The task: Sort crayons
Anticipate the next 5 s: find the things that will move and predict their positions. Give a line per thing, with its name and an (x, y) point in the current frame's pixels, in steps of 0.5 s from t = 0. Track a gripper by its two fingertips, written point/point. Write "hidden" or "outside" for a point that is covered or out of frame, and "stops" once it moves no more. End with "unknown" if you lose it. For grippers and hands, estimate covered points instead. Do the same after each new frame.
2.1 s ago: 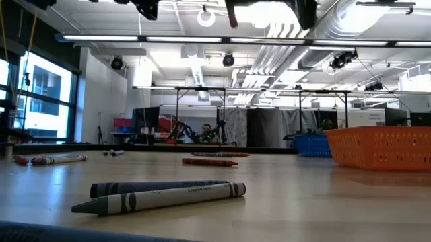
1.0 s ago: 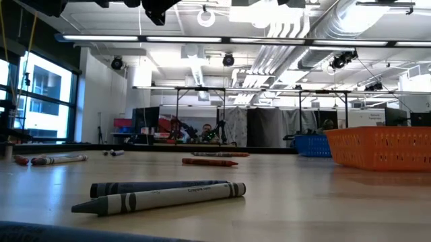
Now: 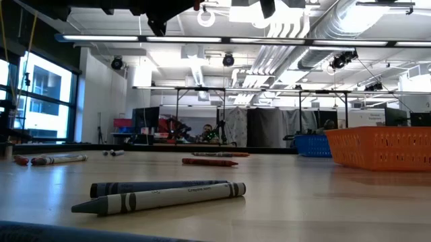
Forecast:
orange crayon: (197, 0) (197, 0) (197, 0) (196, 0) (196, 0) (186, 2) (148, 11) (62, 16) (10, 25) hidden hidden
robot's left gripper: outside outside outside outside outside outside (163, 30)/(163, 30) (63, 18)/(63, 18) outside outside outside
robot's right gripper: outside outside outside outside outside outside/(237, 8) (267, 21)/(277, 33) (271, 52)/(281, 58) (266, 64)/(277, 67) stops

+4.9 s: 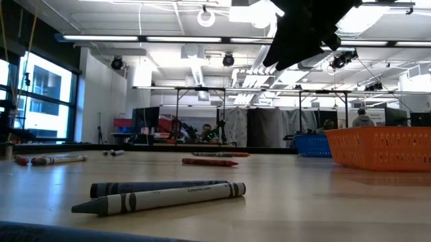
robot's left gripper: outside outside (98, 70)/(93, 67) (163, 101)/(161, 102) (195, 108)/(195, 107) (190, 106)/(189, 106) (187, 108)/(187, 107) (187, 107)/(187, 107) (187, 107)/(187, 107) (198, 99)/(198, 98) (232, 60)/(232, 58)
robot's right gripper: (266, 66)/(277, 69) (266, 66)/(277, 69) (270, 73)/(279, 78) (310, 83)/(318, 91) outside outside outside outside outside (411, 91)/(411, 91) (328, 71)/(328, 71)

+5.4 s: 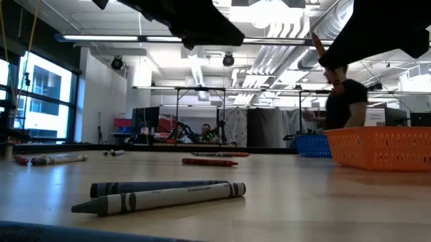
orange crayon: (327, 63) (322, 57) (323, 50) (317, 22) (305, 21) (284, 6) (278, 1) (277, 1) (273, 1) (270, 1) (269, 1)
robot's left gripper: (242, 41)/(243, 38) (253, 7)/(254, 3) outside outside outside outside outside outside outside outside outside
robot's right gripper: (324, 67)/(324, 67) (320, 62)/(320, 62) (321, 54)/(321, 54) (315, 28)/(315, 28) (308, 30)/(308, 30) (278, 6)/(278, 6) (276, 2)/(276, 2) (275, 1)/(275, 1) (269, 2)/(269, 2) stops

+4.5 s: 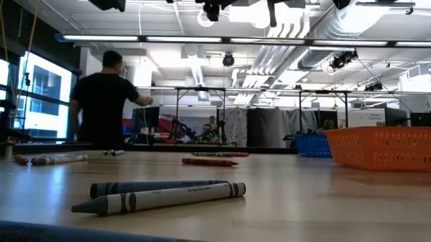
orange crayon: (270, 1) (269, 1) (269, 3) (245, 21) (131, 32) (13, 13) hidden hidden hidden hidden hidden
robot's left gripper: outside outside outside outside (136, 52)/(136, 52) outside outside outside (9, 30)/outside (146, 69)/(144, 66) (170, 95)/(169, 95)
robot's right gripper: (267, 1)/(267, 1) (267, 3)/(267, 3) outside/(268, 5) outside/(272, 13) (300, 42)/(306, 55) (302, 45)/(306, 56) (302, 52)/(304, 60) (299, 56)/(302, 64) (295, 55)/(300, 63) (259, 103)/(270, 106) (296, 117)/(306, 119)

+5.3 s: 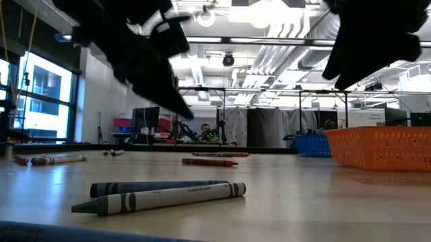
orange crayon: (209, 162) (209, 162) (209, 162) (210, 161) (198, 144) (172, 111) hidden hidden hidden hidden hidden
robot's left gripper: (193, 120)/(192, 120) (225, 152)/(222, 156) (211, 163)/(208, 167) (203, 169)/(202, 170) (196, 158)/(196, 158) (92, 63)/(92, 63) outside outside outside outside outside
robot's right gripper: (326, 80)/(336, 89) (334, 76)/(344, 86) (333, 75)/(344, 86) (333, 75)/(343, 86) (333, 75)/(342, 85) (333, 76)/(342, 85) (330, 75)/(336, 82) (314, 86)/(320, 87) (309, 91)/(315, 91) stops

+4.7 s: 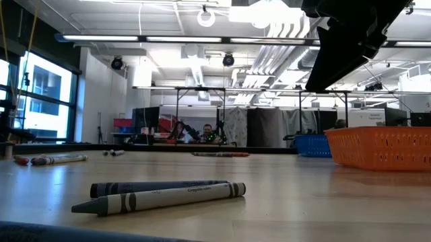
red-orange crayon: (21, 160) (21, 160) (21, 160) (21, 160) (21, 160) (21, 160) (22, 160) (25, 159) (35, 140) hidden hidden
white-wrapped crayon: (60, 160) (60, 160) (60, 160) (60, 160) (60, 160) (60, 160) (65, 160) (78, 160) (101, 161) (126, 161) (145, 162)
red crayon: (40, 157) (40, 157) (40, 157) (40, 157) (40, 157) (40, 157) (46, 157) (63, 157) (92, 156) (123, 156) (145, 155)
robot's left gripper: outside outside (45, 66)/(39, 66) (17, 125)/(5, 129) (26, 138)/(13, 142) (36, 145)/(24, 147) (25, 156)/(13, 157) (24, 162)/(17, 164) (15, 158)/(15, 158) outside outside
robot's right gripper: (309, 90)/(315, 91) (309, 90)/(316, 91) (310, 91)/(316, 92) (309, 90)/(316, 92) (306, 88)/(314, 91) (306, 88)/(314, 91) (307, 88)/(315, 91) (310, 86)/(317, 89) (307, 85)/(315, 88) (274, 147)/(284, 144) (229, 149)/(238, 150)

